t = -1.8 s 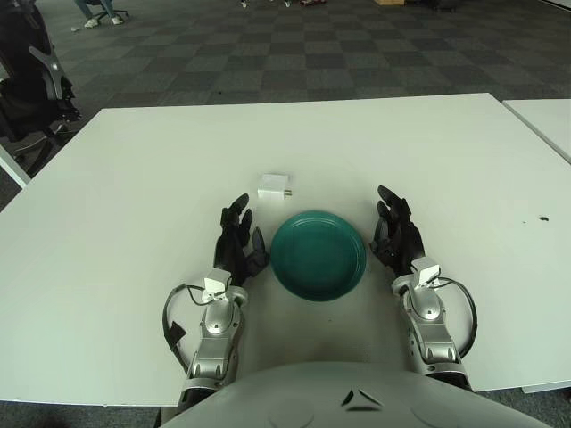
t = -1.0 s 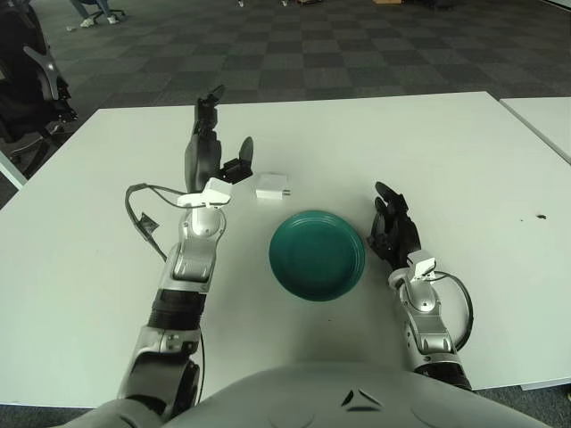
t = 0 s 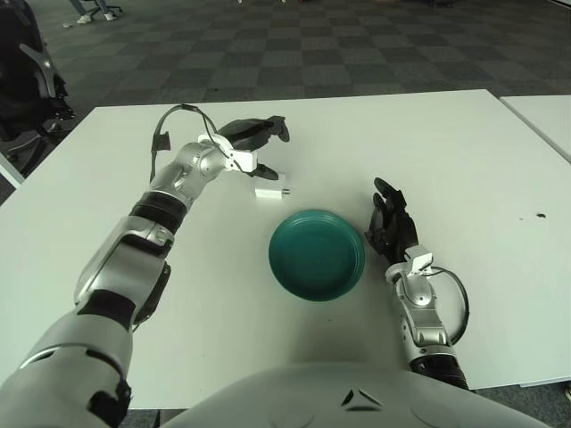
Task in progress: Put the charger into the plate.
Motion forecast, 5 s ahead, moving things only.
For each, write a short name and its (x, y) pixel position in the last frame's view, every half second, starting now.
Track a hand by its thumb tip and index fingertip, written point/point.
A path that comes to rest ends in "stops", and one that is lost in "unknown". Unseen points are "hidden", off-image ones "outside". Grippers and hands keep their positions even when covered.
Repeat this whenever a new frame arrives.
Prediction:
left robot hand: (277, 177)/(287, 139) (273, 189)/(285, 157) (277, 193)/(288, 163) (274, 198)/(285, 167) (271, 203)/(281, 169) (268, 204)/(277, 168) (270, 206)/(276, 170) (272, 208)/(276, 172) (275, 207)/(276, 173) (281, 203)/(278, 173) (281, 198)/(281, 169)

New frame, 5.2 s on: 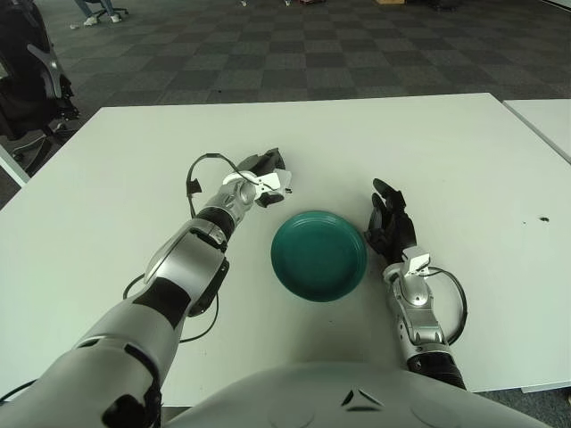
white charger: (276, 182) (277, 185) (282, 163) (286, 142) (298, 161) (312, 191) (320, 215) (318, 230) (316, 245) stops
left robot hand: (282, 198)/(283, 169) (282, 202)/(285, 172) (285, 182)/(290, 149) (288, 163)/(295, 125) (298, 183)/(310, 146) (310, 213)/(328, 178) (315, 236)/(338, 204) (310, 249)/(339, 220) (305, 262)/(339, 237) stops

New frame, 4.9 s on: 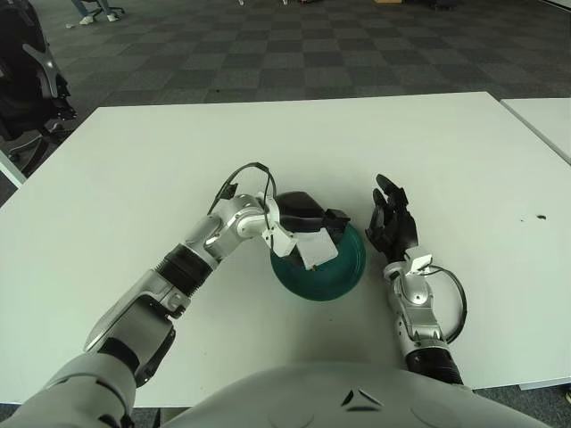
left robot hand: (303, 264)/(338, 240) (303, 264)/(339, 234) (299, 265)/(343, 232) (309, 244)/(346, 193) (297, 201)/(294, 148) (267, 200)/(253, 162) (247, 211)/(232, 182) (250, 225)/(234, 192) (251, 232)/(236, 193) (259, 236)/(245, 193) (269, 237)/(254, 193)

